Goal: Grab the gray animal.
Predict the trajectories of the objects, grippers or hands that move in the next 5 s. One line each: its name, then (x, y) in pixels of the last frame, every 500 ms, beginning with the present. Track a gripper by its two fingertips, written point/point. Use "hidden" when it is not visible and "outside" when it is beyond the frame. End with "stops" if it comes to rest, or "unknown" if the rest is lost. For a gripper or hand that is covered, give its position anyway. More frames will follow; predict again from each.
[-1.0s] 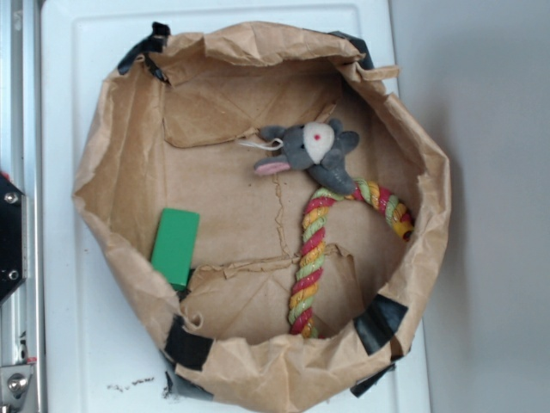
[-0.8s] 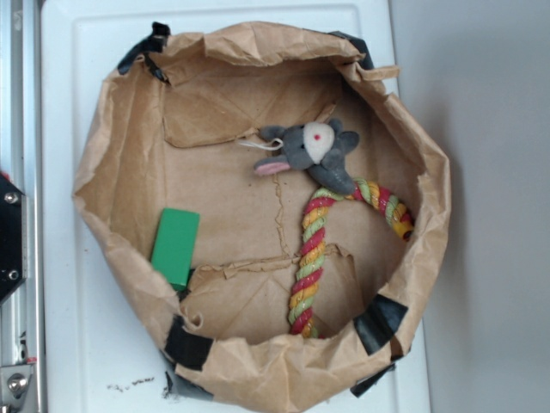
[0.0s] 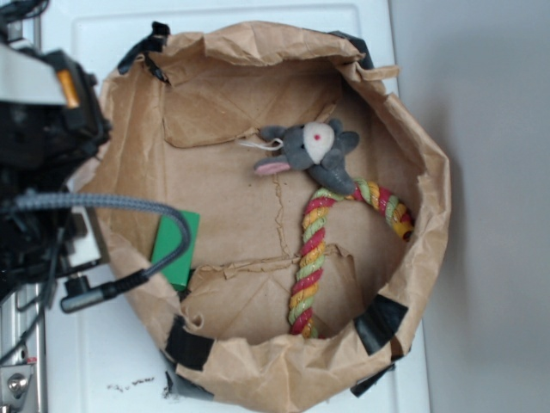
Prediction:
gray plush rabbit: (313, 153) (313, 153) hidden hidden (272, 184) (273, 181) (273, 181) (270, 177) (253, 161) (229, 142) (225, 164)
multicolored twisted rope: (333, 237) (333, 237) (333, 237) (326, 243) (318, 249) (315, 251) (315, 251) (315, 250) (313, 244) stops
robot's right gripper: (61, 121)/(97, 237) (67, 123)/(104, 238) (294, 144)/(318, 235) (339, 161)/(340, 232) (331, 184)/(332, 236) (326, 173)/(328, 203) (302, 143)/(301, 182) (336, 149)/(333, 229) (304, 141)/(291, 215) (273, 115)/(256, 196) (235, 102)/(217, 181)

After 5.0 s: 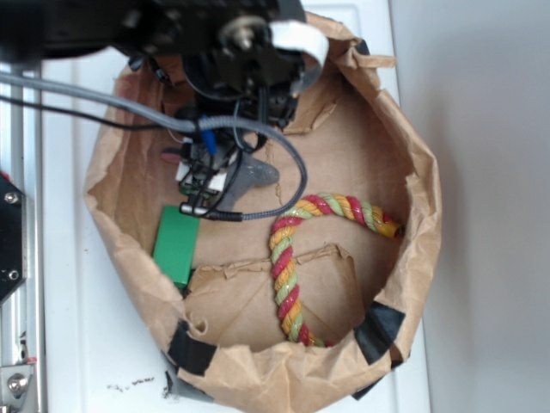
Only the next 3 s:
gray plush rabbit: (225, 164) (225, 164) (226, 162) (226, 161) (221, 161) (207, 163) (177, 170)
robot's right gripper: (235, 102)/(217, 181) (235, 105)/(216, 182) (253, 133)/(231, 201) (268, 150)/(246, 206) (264, 166)/(249, 205) (233, 161)/(221, 189) (179, 147)/(166, 170)

